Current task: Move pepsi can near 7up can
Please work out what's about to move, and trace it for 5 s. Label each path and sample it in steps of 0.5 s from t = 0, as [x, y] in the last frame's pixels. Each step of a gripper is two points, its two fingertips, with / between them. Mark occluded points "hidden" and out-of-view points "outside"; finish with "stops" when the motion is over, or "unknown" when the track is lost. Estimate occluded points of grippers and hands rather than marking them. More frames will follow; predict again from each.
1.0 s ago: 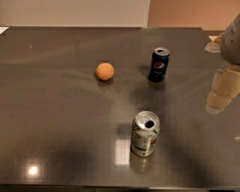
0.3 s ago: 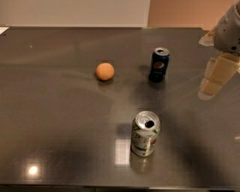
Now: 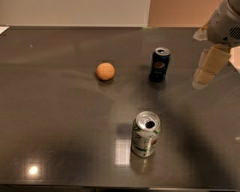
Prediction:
blue pepsi can: [159, 65] [159, 65] [159, 65] [159, 65] [159, 65] [159, 65] [159, 65] [158, 65] [157, 64] [160, 67] [165, 77]
robot gripper: [197, 87]/[194, 37] [189, 75]/[188, 31] [182, 71]/[183, 31] [175, 70]/[178, 34] [167, 69]/[174, 37] [163, 71]/[170, 43] [160, 73]/[164, 49] [157, 69]/[159, 57] [156, 66]/[158, 56] [160, 69]/[161, 56] [166, 80]/[165, 62]

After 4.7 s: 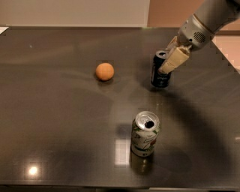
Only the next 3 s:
blue pepsi can: [162, 69] [166, 81] [170, 93] [173, 105] [175, 117] [175, 121] [175, 124]
robot gripper: [161, 71]/[162, 57] [168, 85]/[166, 65] [173, 98]/[168, 75] [177, 111]/[169, 86] [181, 124]/[171, 97] [187, 135]/[168, 98] [194, 147]/[165, 99]

